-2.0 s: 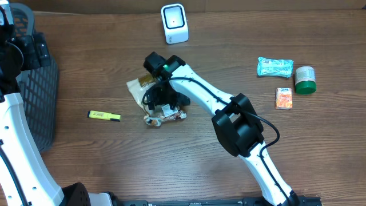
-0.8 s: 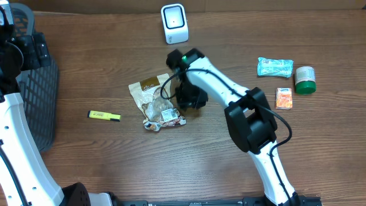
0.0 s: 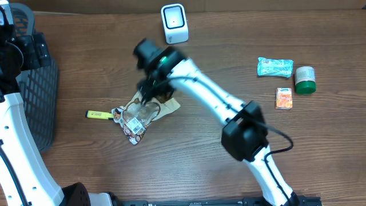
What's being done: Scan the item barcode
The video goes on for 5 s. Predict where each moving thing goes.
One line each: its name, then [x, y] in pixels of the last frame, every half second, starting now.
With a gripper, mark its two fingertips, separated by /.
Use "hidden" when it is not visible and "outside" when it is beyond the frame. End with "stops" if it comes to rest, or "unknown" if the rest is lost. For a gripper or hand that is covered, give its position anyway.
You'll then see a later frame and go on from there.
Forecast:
beige and brown snack pouch: [146, 111] [149, 109] [152, 108] [165, 115] [169, 118] [165, 120] [161, 123] [157, 124] [164, 113] [164, 85] [190, 52]
right gripper: [143, 103]/[150, 100] [148, 105]/[154, 104] [153, 107]/[158, 108] [169, 117]/[185, 115] [172, 112]/[181, 103] [169, 114]/[173, 102] [166, 118]/[165, 104] [166, 118]/[164, 109] [174, 105]/[173, 100] [178, 81]/[178, 78] [206, 49]/[206, 46]

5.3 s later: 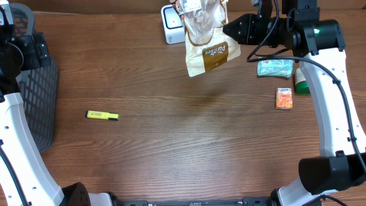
beige and brown snack pouch: [206, 32] hidden hidden [203, 15] [197, 14] [196, 14] [199, 19] [202, 24] [261, 48] [299, 83] [274, 98]
right gripper: [223, 30]/[224, 27] [221, 25]/[221, 22] [217, 19]/[217, 17] [203, 16]/[202, 14] [196, 14]/[194, 11] [196, 14]/[193, 12] [199, 19]/[197, 16] [202, 24]/[201, 22] [270, 47]/[271, 43] [311, 78]/[311, 74] [304, 86]/[321, 105]

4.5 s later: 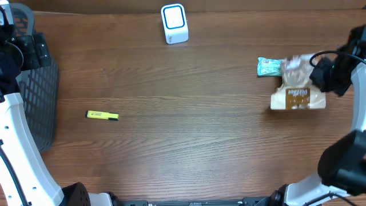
beige and brown snack pouch: [299, 83] [274, 98] stops
yellow highlighter: [102, 116] [102, 116] [102, 116] [102, 116] [102, 116] [102, 116] [102, 116] [106, 112] [112, 108] stops
right gripper: [311, 78]/[311, 74] [304, 86]/[321, 105] [229, 67]/[241, 75] [131, 96]/[142, 106] [106, 109]/[109, 121] [104, 111]/[102, 123] [103, 111]/[102, 124] [110, 109]/[109, 117] [122, 105]/[121, 111] [123, 104]/[122, 113] [112, 103]/[111, 115]

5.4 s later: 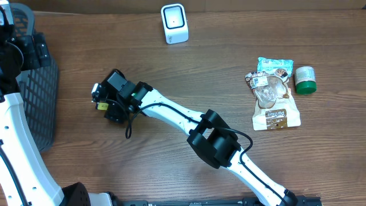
yellow highlighter: [112, 108] [112, 108] [112, 109] [116, 108] [127, 105] [159, 95] [178, 92] stops
right gripper: [110, 103]/[108, 117] [113, 105]/[112, 113] [115, 107]/[113, 113] [118, 107]/[116, 112] [129, 104]/[126, 108] [164, 98]/[159, 102] [185, 91]/[180, 97] [182, 64]/[179, 75] [181, 70]/[179, 81] [180, 77]/[178, 87] [179, 84]/[176, 92]

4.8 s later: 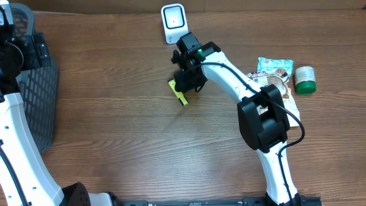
yellow highlighter: [178, 92] [178, 92] [183, 93] [180, 89] [171, 74] [169, 63] [170, 60] [174, 57] [191, 46] [194, 43] [194, 42]
right gripper: [178, 81]/[177, 90] [181, 92]/[174, 96] [185, 92]/[179, 96] [181, 88]/[176, 91] [170, 72]/[168, 76] [167, 60]/[166, 63] [167, 55]/[166, 58] [171, 51]/[171, 53] [188, 40]/[189, 43] [191, 38]/[192, 41] [190, 37]/[192, 39]

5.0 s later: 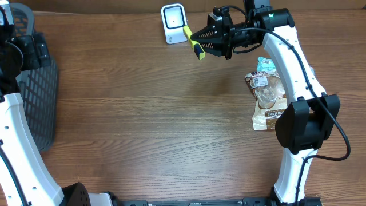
yellow highlighter: [194, 42] [189, 49] [171, 85] [163, 107] [159, 117] [158, 117] [158, 117] [156, 118] [157, 118] [159, 116] [159, 91]
right gripper: [190, 37]/[192, 39] [186, 45]/[186, 48] [169, 81]/[168, 84] [173, 97]/[171, 101] [169, 104]/[167, 110] [164, 108]/[163, 117] [161, 114]/[158, 120] [159, 117]/[155, 121] [160, 117]/[156, 121] [162, 116]/[158, 120] [162, 93]/[158, 96]

